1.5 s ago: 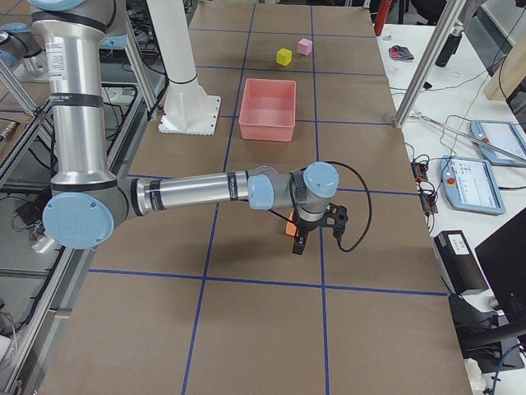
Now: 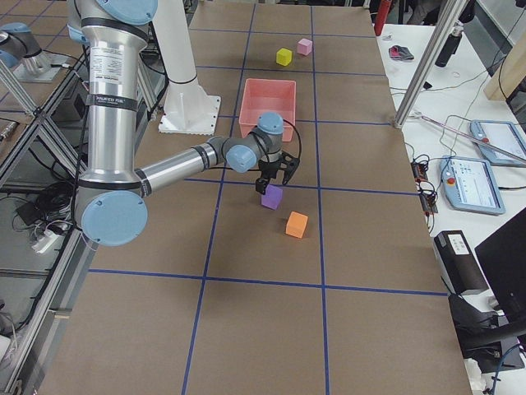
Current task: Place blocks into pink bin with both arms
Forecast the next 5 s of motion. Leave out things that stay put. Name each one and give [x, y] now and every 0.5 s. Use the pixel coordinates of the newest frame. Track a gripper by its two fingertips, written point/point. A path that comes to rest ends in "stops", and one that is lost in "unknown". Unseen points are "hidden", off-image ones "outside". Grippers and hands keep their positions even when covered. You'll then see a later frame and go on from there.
purple block: [272, 197] [272, 197] [272, 197] [272, 197] [276, 186] [285, 162] [290, 137] [291, 117] [280, 111] [269, 105] [262, 111]
robot's left gripper: outside/[296, 4] outside/[296, 4] outside/[296, 4] outside/[296, 5] [295, 19]/[296, 26] [295, 38]/[293, 45] [293, 47]/[288, 55] [290, 50]/[284, 58] [289, 51]/[283, 58] [288, 52]/[284, 58] [288, 55]/[284, 60]
robot's right gripper: [273, 178]/[263, 193] [274, 183]/[264, 199] [276, 185]/[266, 201] [275, 188]/[265, 203] [274, 185]/[267, 196] [286, 155]/[281, 165] [296, 126]/[290, 134] [294, 107]/[287, 115] [286, 97]/[279, 105] [271, 96]/[265, 104] [263, 104]/[257, 111]

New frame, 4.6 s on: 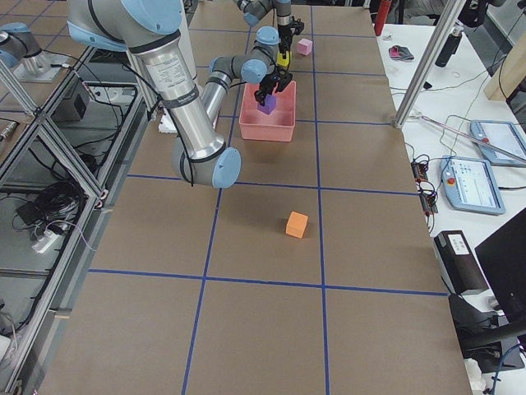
purple block: [266, 104] [260, 113] [256, 116] [254, 118] hidden hidden hidden [254, 118] stops
orange block: [297, 225] [297, 225] [297, 225] [297, 225] [297, 225] [297, 225] [297, 225] [297, 225] [299, 220] [301, 213] [304, 206]
yellow block: [284, 57] [284, 61] [284, 64] [282, 70] [277, 83] [273, 95] [272, 102] [276, 104] stops
robot's left gripper: [288, 53]/[284, 58] [289, 56]/[285, 61] [292, 55]/[290, 58] [287, 67]/[286, 71] [279, 88]/[278, 94] [276, 95]/[275, 101] [276, 95]/[275, 101] [281, 86]/[280, 96] [288, 78]/[287, 87] [296, 67]/[296, 76] [311, 39]/[309, 47]
robot's right gripper: [269, 97]/[262, 105] [262, 106]/[256, 113] [259, 110]/[252, 119] [271, 101]/[260, 113] [297, 111]/[286, 126] [310, 150]/[303, 166] [305, 184]/[298, 200] [302, 207]/[295, 225] [301, 215]/[294, 234] [298, 219]/[292, 235] [306, 200]/[300, 212]

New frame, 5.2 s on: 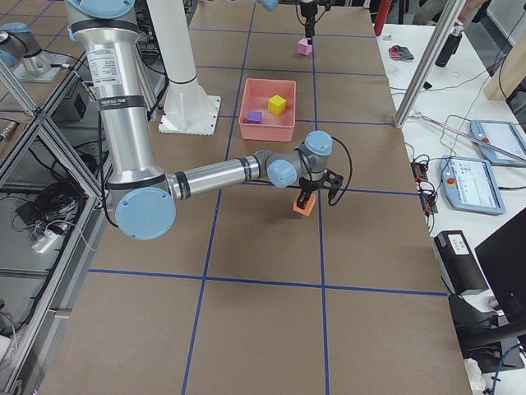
orange block: [305, 203] [300, 138] [292, 115] [282, 116] [273, 118] stops
robot's left gripper: [314, 30]/[311, 39] [322, 20]/[316, 28] [326, 22]/[320, 29] [327, 23]/[321, 31] [325, 26]/[318, 34] [316, 32]/[310, 39] [310, 42]/[303, 49] [310, 42]/[303, 48] stops
robot's right gripper: [311, 182]/[305, 193] [306, 116]/[298, 125] [282, 100]/[276, 107] [272, 108]/[266, 114] [273, 111]/[266, 119] [288, 105]/[278, 117] [296, 111]/[287, 123] [297, 115]/[288, 128] [297, 118]/[287, 131] [298, 125]/[289, 138] [299, 126]/[290, 139]

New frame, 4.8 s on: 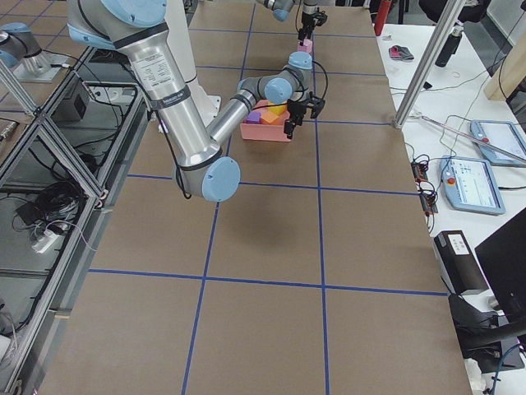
pink block: [305, 47] [305, 47] [305, 47] [303, 48] [297, 52] [282, 62] [262, 80] [260, 87] [258, 93] [259, 97] [260, 100]
robot's left gripper: [308, 39]/[301, 45] [308, 40]/[301, 46] [307, 42]/[302, 47] [308, 43]/[304, 46] [305, 42]/[303, 45] [278, 64]/[278, 68] [258, 78]/[257, 84] [258, 84]/[257, 90] [260, 89]/[259, 95] [262, 91]/[260, 98] [265, 81]/[263, 91]
robot's right gripper: [298, 126]/[289, 138] [299, 127]/[290, 139] [302, 131]/[294, 144] [305, 132]/[297, 146] [308, 142]/[301, 156] [309, 148]/[303, 163] stops

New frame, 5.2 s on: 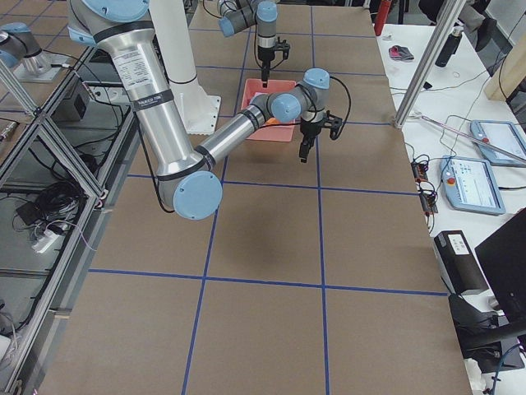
robot's left gripper: [269, 73]/[267, 83] [290, 38]/[287, 47] [306, 4]/[302, 13] outside outside/[303, 1] stops
robot's right gripper: [311, 146]/[304, 161] [319, 154]/[313, 172] [314, 192]/[312, 214] [307, 206]/[306, 231] [305, 212]/[303, 238] [304, 224]/[301, 249] [305, 224]/[302, 250] [303, 227]/[299, 253] [303, 225]/[300, 251] stops

